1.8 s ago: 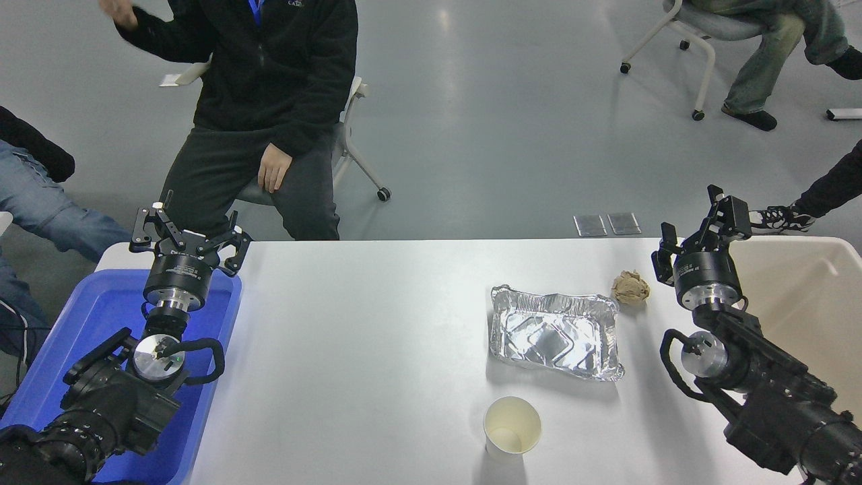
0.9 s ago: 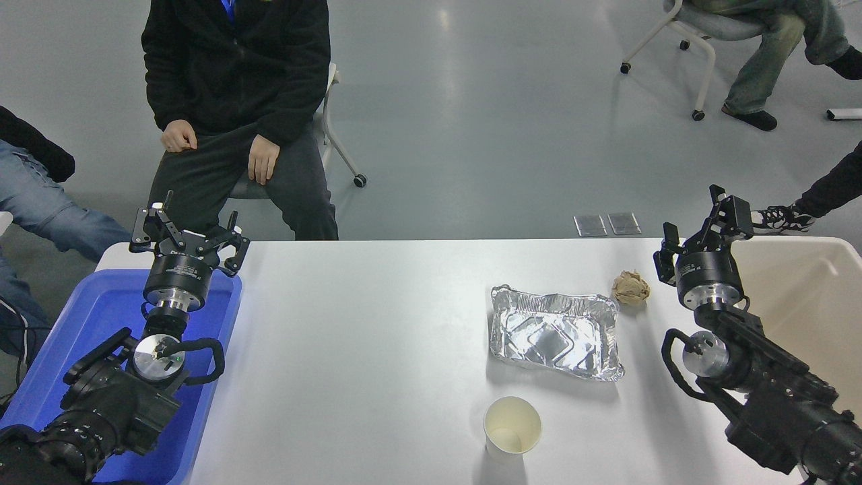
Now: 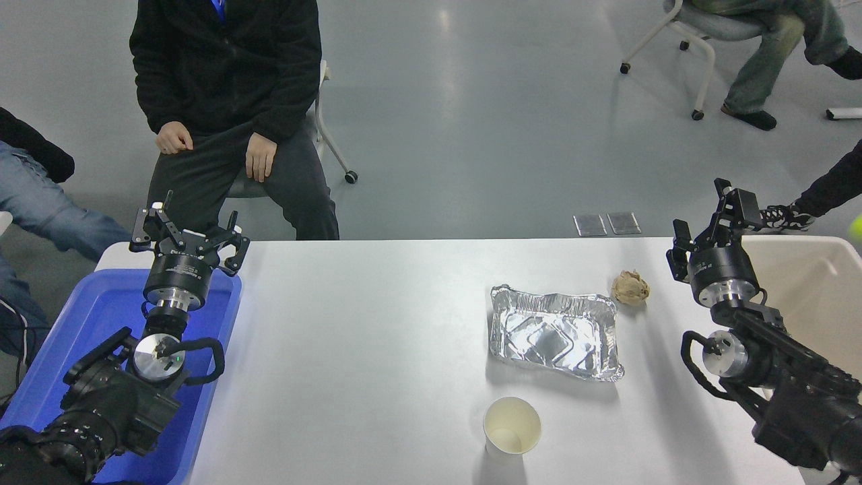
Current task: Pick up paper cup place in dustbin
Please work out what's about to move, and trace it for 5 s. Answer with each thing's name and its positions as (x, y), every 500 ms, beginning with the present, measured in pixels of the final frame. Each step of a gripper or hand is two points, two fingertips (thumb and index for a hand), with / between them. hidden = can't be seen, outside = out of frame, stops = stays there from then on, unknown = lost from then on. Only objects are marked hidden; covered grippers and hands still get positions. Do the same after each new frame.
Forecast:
left hand: (190, 144)/(179, 151) (190, 144)/(179, 151) (190, 144)/(179, 151) (190, 144)/(179, 151) (190, 144)/(179, 151) (190, 144)/(179, 151) (190, 144)/(179, 151) (190, 144)/(179, 151) (151, 119)/(149, 128) (163, 128)/(157, 139) (162, 128)/(158, 140)
right hand: (246, 170)/(252, 181) (246, 170)/(252, 181) (246, 170)/(252, 181) (246, 170)/(252, 181) (246, 170)/(252, 181) (246, 170)/(252, 181) (246, 170)/(252, 181) (247, 169)/(252, 180) (268, 123)/(273, 141) (295, 116)/(305, 131) (289, 115)/(301, 126)
robot's right gripper: (709, 181)/(672, 218) (679, 190)/(671, 233) (669, 189)/(678, 229) (681, 199)/(705, 239) (661, 250)/(704, 282) (629, 267)/(688, 261) (612, 271)/(672, 255) (618, 284)/(678, 278) (558, 309)/(616, 302) (536, 355)/(591, 343) (516, 389)/(567, 380)

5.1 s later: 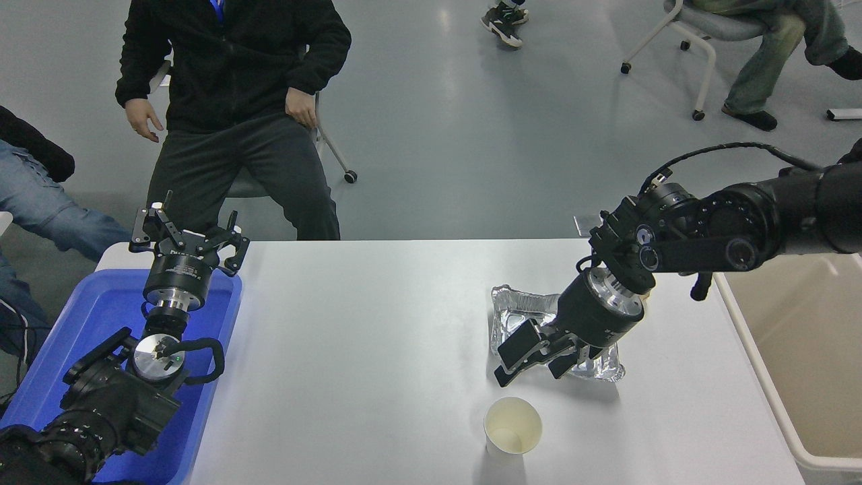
white paper cup: (512, 430) (512, 430) (512, 430) (514, 430) (528, 426) (554, 391) (583, 325) (613, 239) (664, 204) (757, 197) (848, 225)
left hand: (162, 128)/(158, 140) (160, 129)/(156, 140) (162, 129)/(158, 141) (161, 129)/(157, 141) (147, 120)/(141, 131) (70, 74)/(54, 76) (77, 77)/(57, 84) (134, 109)/(116, 130) (80, 90)/(64, 108) (81, 88)/(69, 103) (124, 103)/(115, 115)
right hand: (288, 115)/(300, 125) (287, 115)/(300, 125) (288, 115)/(300, 125) (288, 114)/(300, 125) (283, 110)/(296, 122) (267, 99)/(281, 110) (250, 87)/(264, 97) (237, 79)/(252, 89) stops
robot's right gripper: (510, 389)/(560, 381) (516, 409)/(563, 402) (511, 436)/(557, 428) (527, 438)/(545, 434) (549, 441)/(549, 441) (568, 413)/(568, 413) (615, 331)/(615, 331) (640, 235)/(640, 235) (679, 214)/(679, 214) (779, 197)/(779, 197) outside

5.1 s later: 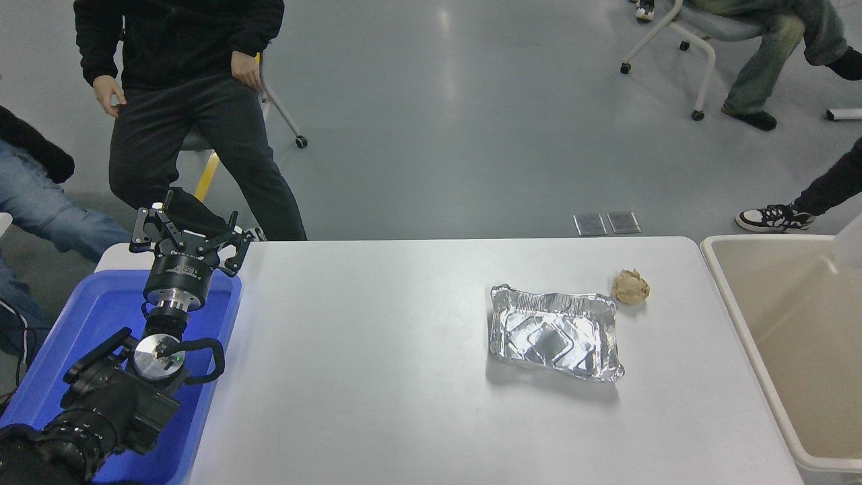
white paper cup: (859, 241) (851, 313) (860, 309) (857, 313) (836, 347) (779, 404) hidden hidden hidden hidden hidden
right hand: (234, 77)/(250, 88) (234, 77)/(250, 88) (234, 77)/(250, 88) (234, 77)/(250, 88) (234, 77)/(250, 88) (234, 77)/(250, 88) (234, 77)/(250, 88) (233, 77)/(249, 88) (229, 87)/(242, 101) (217, 107)/(225, 124) (211, 113)/(220, 129)
robot's right gripper: outside outside outside outside outside (861, 335)/outside (850, 323)/outside (839, 282)/outside (800, 256)/outside (721, 278)/(788, 290) (670, 256)/(738, 253)

